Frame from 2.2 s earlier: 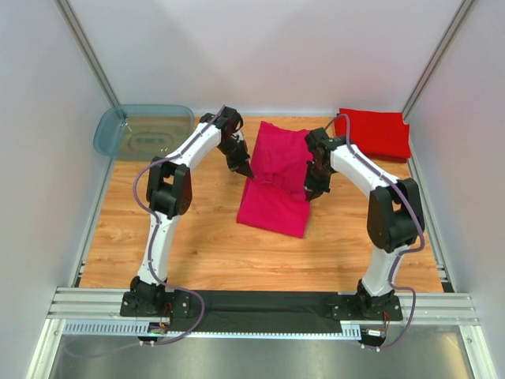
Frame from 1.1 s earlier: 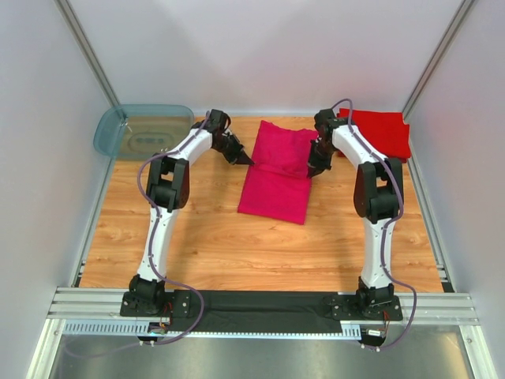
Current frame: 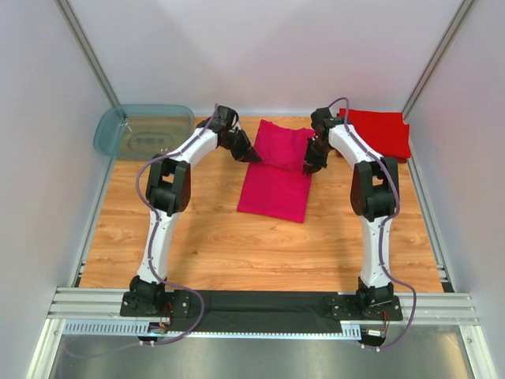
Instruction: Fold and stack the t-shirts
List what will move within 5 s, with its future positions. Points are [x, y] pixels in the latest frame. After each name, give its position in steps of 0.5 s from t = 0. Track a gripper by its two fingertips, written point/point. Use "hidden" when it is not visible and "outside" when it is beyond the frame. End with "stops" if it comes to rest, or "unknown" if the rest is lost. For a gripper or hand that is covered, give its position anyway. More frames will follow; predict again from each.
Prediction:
magenta t-shirt: [279, 171] [279, 171] [279, 171] [279, 171] [279, 171] [278, 173] [278, 178] [277, 184] [277, 188] stops
robot's left gripper: [260, 160]/[261, 160] [261, 157]/[261, 156] [257, 148]/[258, 148] [241, 181]/[244, 180] [241, 204]/[244, 203] [243, 205]/[244, 204] [244, 207]/[244, 207] [244, 227]/[244, 227] stops
robot's right gripper: [305, 174]/[308, 174] [309, 168]/[311, 169] [309, 167]/[312, 168] [311, 192]/[318, 195] [303, 213]/[309, 215] [301, 215]/[305, 217] [303, 220]/[303, 220] [308, 230]/[308, 230] stops

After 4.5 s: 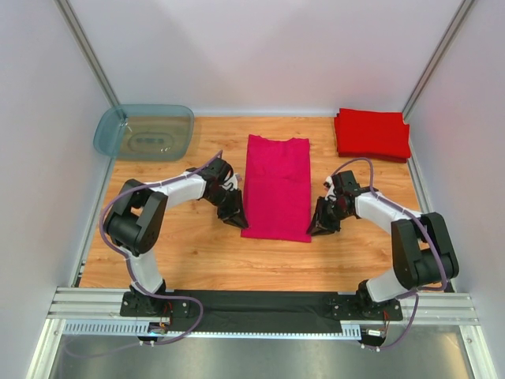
magenta t-shirt: [277, 189] [277, 190] [278, 190] [278, 191] [278, 191] [278, 191] [278, 192] [278, 193] [278, 193] [278, 196] [279, 202]
robot's left gripper: [246, 228]/[248, 227] [246, 229]/[246, 229] [243, 236]/[243, 236] [246, 224]/[248, 224] [244, 228]/[247, 227] [246, 229]/[246, 229] [244, 236]/[244, 236] [238, 238]/[243, 237] [241, 242]/[247, 240] [245, 242]/[245, 242] [244, 245]/[244, 245]
robot's right gripper: [307, 232]/[311, 234] [309, 233]/[309, 233] [311, 238]/[311, 238] [311, 239]/[311, 239] [311, 239]/[311, 239] [311, 239]/[311, 239] [311, 239]/[311, 239] [312, 240]/[316, 241] [310, 241]/[315, 244] [312, 244]/[312, 244] [314, 250]/[314, 250]

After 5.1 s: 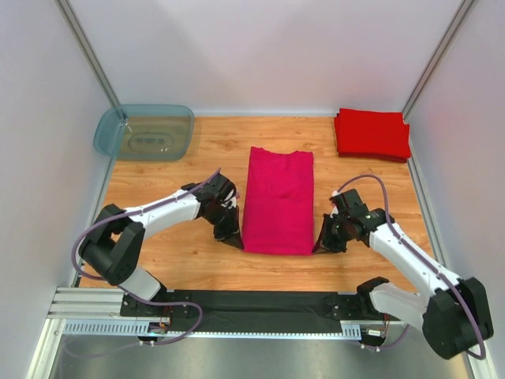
magenta t-shirt: [279, 203] [279, 196] [279, 189] [279, 182] stops
robot's left gripper: [243, 248]/[243, 248] [241, 239]/[241, 239] [248, 183]/[248, 183] [255, 152]/[255, 152] [256, 138]/[260, 133] [259, 144]/[260, 144] [273, 154]/[274, 153] [266, 141]/[267, 140] [244, 156]/[248, 154] [248, 179]/[252, 178] [247, 189]/[247, 189]
robot's right gripper: [313, 252]/[313, 252] [318, 247]/[318, 247] [315, 189]/[315, 189] [313, 159]/[313, 159] [319, 158]/[322, 159] [317, 164]/[322, 167] [315, 168]/[319, 169] [314, 157]/[320, 159] [311, 157]/[320, 161] [314, 158]/[323, 162] [314, 167]/[315, 168]

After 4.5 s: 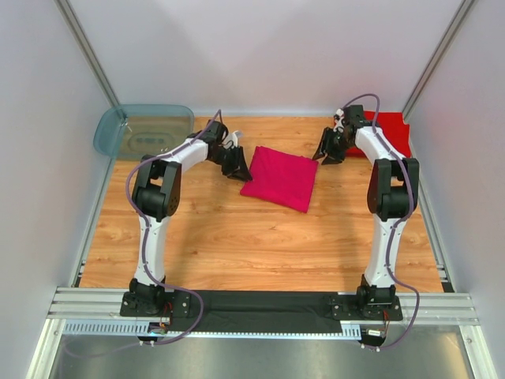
magenta t-shirt: [280, 178] [279, 180] [277, 180] [276, 180] [276, 180] [274, 179] [273, 178] [275, 177] [296, 168] [309, 166] [330, 156]
robot's left gripper: [249, 180]/[252, 179] [246, 190]/[246, 190] [242, 191]/[246, 189] [260, 177]/[264, 176] [261, 159]/[264, 157] [256, 153]/[258, 150] [256, 151]/[258, 149] [256, 151]/[258, 149] [246, 141]/[250, 139] [247, 166]/[250, 164] [251, 172]/[254, 171]
robot's right gripper: [314, 160]/[323, 163] [314, 167]/[314, 167] [306, 162]/[315, 166] [307, 153]/[315, 158] [306, 154]/[313, 159] [302, 156]/[310, 161] [297, 157]/[305, 163] [301, 165]/[301, 165] [323, 148]/[323, 148] [339, 146]/[339, 146] [351, 139]/[351, 138]

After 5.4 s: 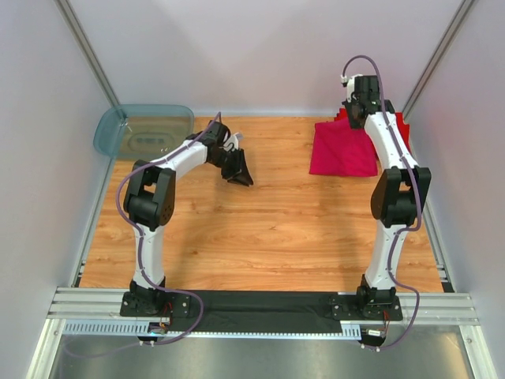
magenta t-shirt: [345, 148] [359, 134] [363, 128] [366, 123] [370, 120] [371, 119] [372, 118] [372, 122] stops
robot's left gripper: [250, 185]/[253, 183] [253, 191]/[256, 190] [260, 195]/[263, 194] [265, 186]/[268, 185] [269, 188]/[272, 187] [271, 183]/[274, 182] [274, 180]/[277, 179] [270, 187]/[273, 186] [260, 189]/[263, 189] [256, 192]/[259, 191] [254, 191]/[257, 190]
robot's right gripper: [360, 124]/[360, 124] [383, 108]/[383, 108] [386, 100]/[386, 100] [396, 97]/[396, 97] [404, 94]/[404, 94] [403, 95]/[403, 95] [405, 96]/[405, 96] [396, 96]/[422, 99] [350, 117]/[373, 110] [348, 134]/[367, 120] [351, 122]/[354, 119]

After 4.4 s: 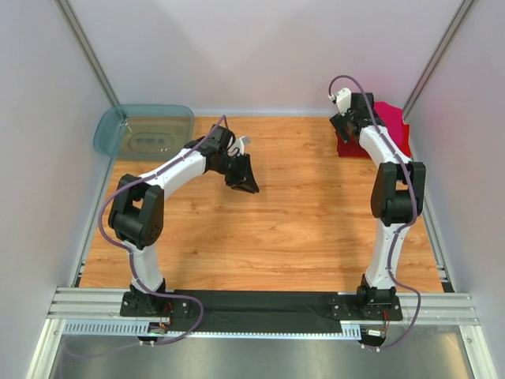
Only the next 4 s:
robot's left gripper: [255, 192]/[259, 191] [254, 192]/[257, 191] [256, 188]/[259, 187] [257, 189]/[259, 188] [256, 191]/[258, 190] [255, 191]/[258, 190] [236, 173]/[239, 173] [203, 198]/[224, 196] [201, 200]/[222, 199]
robot's right gripper: [350, 134]/[370, 120] [349, 125]/[354, 121] [362, 110]/[364, 108] [344, 132]/[351, 128] [354, 120]/[358, 120] [347, 140]/[352, 140] [347, 143]/[377, 153] [341, 198]/[368, 209] [340, 200]/[365, 213]

